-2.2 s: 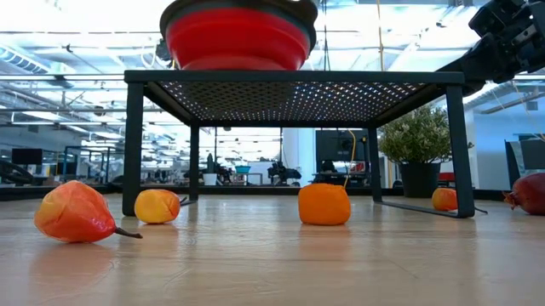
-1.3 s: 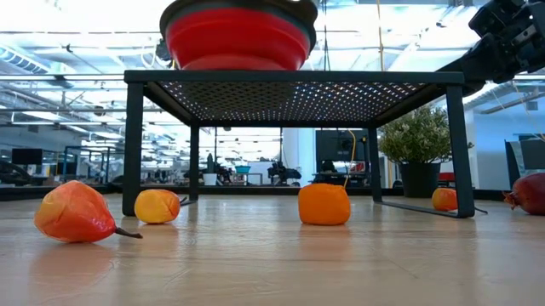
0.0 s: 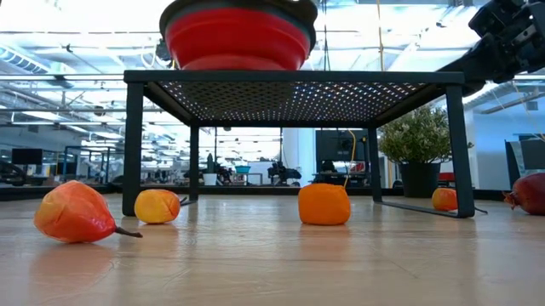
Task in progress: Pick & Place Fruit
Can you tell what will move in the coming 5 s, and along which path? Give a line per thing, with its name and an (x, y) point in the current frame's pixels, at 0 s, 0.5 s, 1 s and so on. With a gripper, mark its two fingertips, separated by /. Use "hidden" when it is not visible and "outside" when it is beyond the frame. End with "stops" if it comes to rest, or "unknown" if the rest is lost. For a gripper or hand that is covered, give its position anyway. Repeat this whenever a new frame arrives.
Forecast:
robot's left gripper: (272, 19)/outside (281, 41)/(298, 22) (279, 42)/(297, 21) (276, 43)/(294, 21) (274, 46)/(295, 19) (262, 24)/outside outside outside outside outside (69, 117)/(54, 114)

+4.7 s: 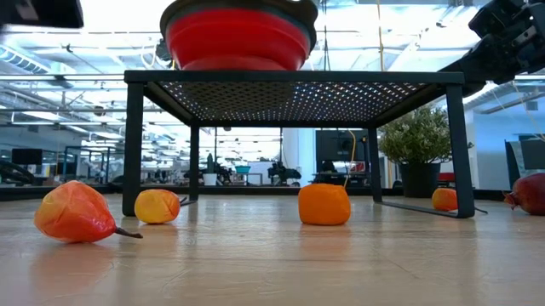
red-orange pear: (76, 212) (76, 212) (76, 212) (76, 212) (76, 212) (71, 216) (71, 218) (77, 189) (77, 119) (78, 49) (78, 7)
robot's left gripper: outside (114, 111)/(99, 110) (153, 118)/(139, 116) (151, 120)/(138, 118) (160, 122)/(132, 114) (127, 175)/(57, 187) (115, 214)/(35, 238) (139, 210)/(70, 227) (128, 238)/(74, 258) (115, 202)/(79, 203) outside

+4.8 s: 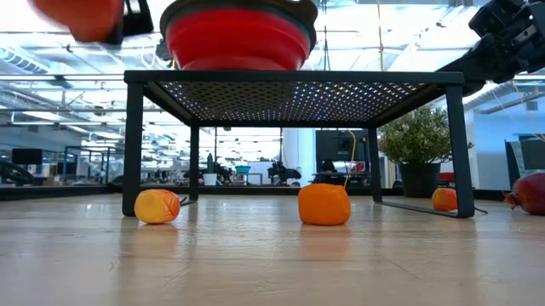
robot's left gripper: (112, 60)/(85, 14) outside outside outside outside outside outside outside (267, 17)/(278, 5) (239, 31)/(248, 22) (240, 51)/(249, 44)

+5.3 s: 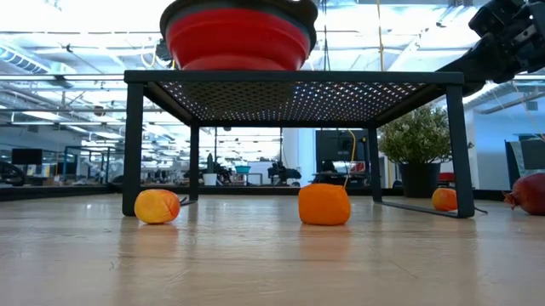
robot's left gripper: (238, 59)/(247, 54) (241, 71)/(250, 67) (239, 73)/(253, 65) (234, 33)/(253, 10) outside outside outside outside (46, 86)/(127, 45) (129, 139)/(191, 115) (135, 190)/(195, 179)

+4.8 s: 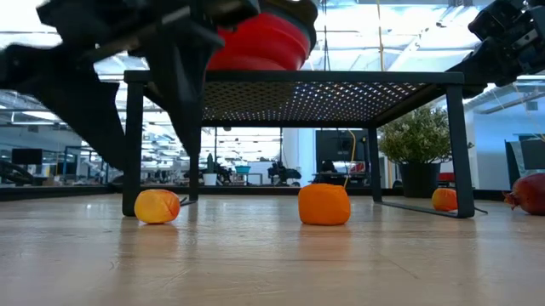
yellow-orange pear: (158, 207) (162, 206) (163, 206) (171, 207) (182, 200) (184, 185) (174, 159) hidden hidden hidden hidden
robot's left gripper: (132, 172)/(193, 156) (139, 198)/(197, 189) (147, 194)/(203, 185) (151, 205)/(205, 201) (161, 218)/(224, 205) (165, 185)/(227, 171) (146, 192)/(220, 167) (247, 35)/outside outside outside outside

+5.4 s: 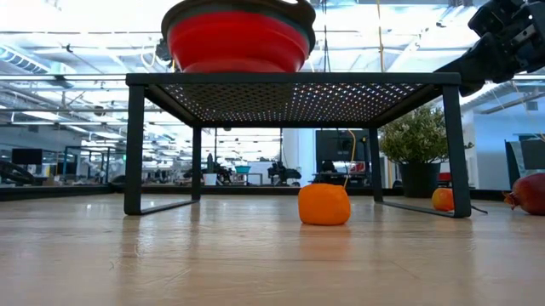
robot's left gripper: outside outside outside outside outside outside outside outside (180, 6)/outside (123, 39)/(137, 34) (116, 78)/(129, 70)
robot's right gripper: (431, 73)/(431, 73) (431, 73)/(431, 73) (431, 73)/(431, 73) (431, 73)/(431, 73) (431, 73)/(431, 73) (431, 73)/(431, 73) (431, 73)/(431, 73) (431, 73)/(431, 73) (438, 70)/(438, 70) (442, 66)/(442, 66) (439, 77)/(439, 77)

